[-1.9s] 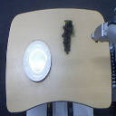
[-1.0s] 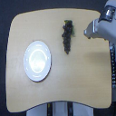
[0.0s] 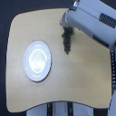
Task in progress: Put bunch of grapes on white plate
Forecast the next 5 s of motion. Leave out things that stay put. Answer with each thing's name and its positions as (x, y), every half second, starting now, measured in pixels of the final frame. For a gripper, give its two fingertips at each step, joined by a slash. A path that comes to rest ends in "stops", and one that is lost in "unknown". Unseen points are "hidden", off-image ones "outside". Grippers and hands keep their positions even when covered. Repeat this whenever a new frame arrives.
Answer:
bunch of dark grapes: (68, 36) (68, 36) (68, 36) (68, 36) (68, 36) (68, 36) (67, 35) (65, 34) (58, 39) (49, 48) (39, 57)
robot gripper: (65, 28)/(79, 29) (63, 28)/(77, 30) (62, 29)/(75, 31) (63, 30)/(75, 32) (63, 31)/(74, 32) (64, 30)/(72, 31) (65, 30)/(70, 31) (63, 29)/(67, 30) (56, 34)/(60, 34) (46, 43)/(50, 43) (36, 52)/(40, 52)

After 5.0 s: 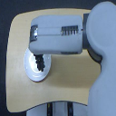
bunch of dark grapes: (39, 57) (36, 61) (38, 60) (39, 59) (39, 57) stops
robot gripper: (36, 52)/(40, 52) (33, 56)/(38, 56) (35, 56)/(40, 56) (36, 54)/(40, 54) (36, 52)/(41, 53) (35, 52)/(42, 52) (33, 52)/(44, 53) (32, 49)/(45, 50) (31, 45)/(44, 47) (29, 38)/(44, 39) (35, 28)/(51, 30)

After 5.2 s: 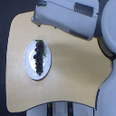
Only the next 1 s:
robot gripper: (39, 26)/(55, 28) (61, 23)/(78, 24) (78, 19)/(95, 20)

